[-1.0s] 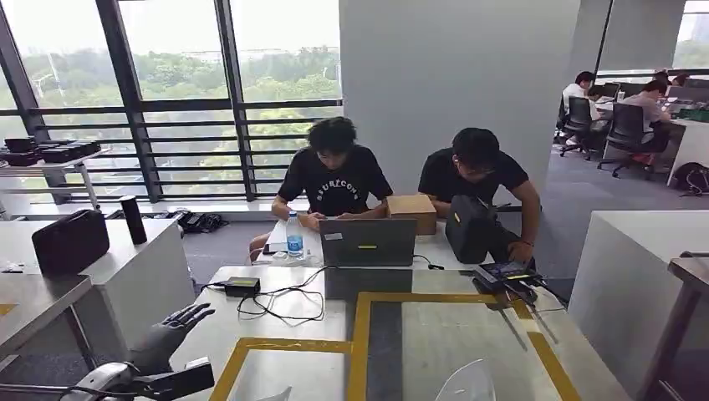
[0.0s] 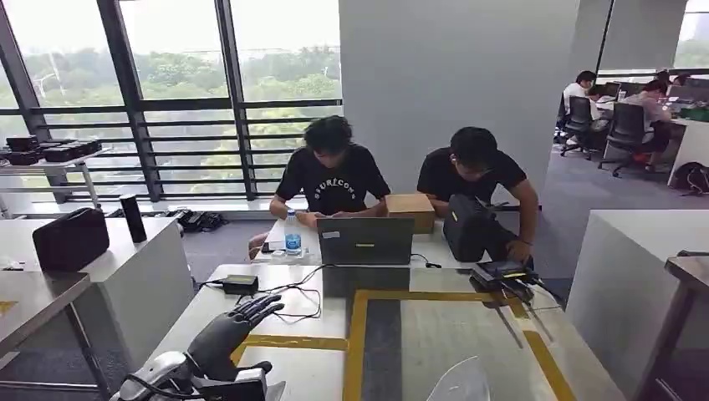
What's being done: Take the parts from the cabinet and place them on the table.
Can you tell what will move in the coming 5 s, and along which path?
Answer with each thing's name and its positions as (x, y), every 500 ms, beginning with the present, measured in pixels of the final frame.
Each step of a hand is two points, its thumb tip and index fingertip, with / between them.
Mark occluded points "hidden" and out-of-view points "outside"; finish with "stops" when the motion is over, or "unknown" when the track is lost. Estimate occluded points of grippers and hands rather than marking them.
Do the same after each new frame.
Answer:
left black robot hand: (269, 366)/(284, 306) (268, 368)/(282, 307) (267, 371)/(282, 310) (265, 376)/(282, 314) (262, 381)/(281, 314) (258, 385)/(280, 315) (256, 386)/(281, 315) (255, 386)/(281, 314) (257, 386)/(281, 314) (259, 390)/(282, 315) (262, 397)/(285, 322)

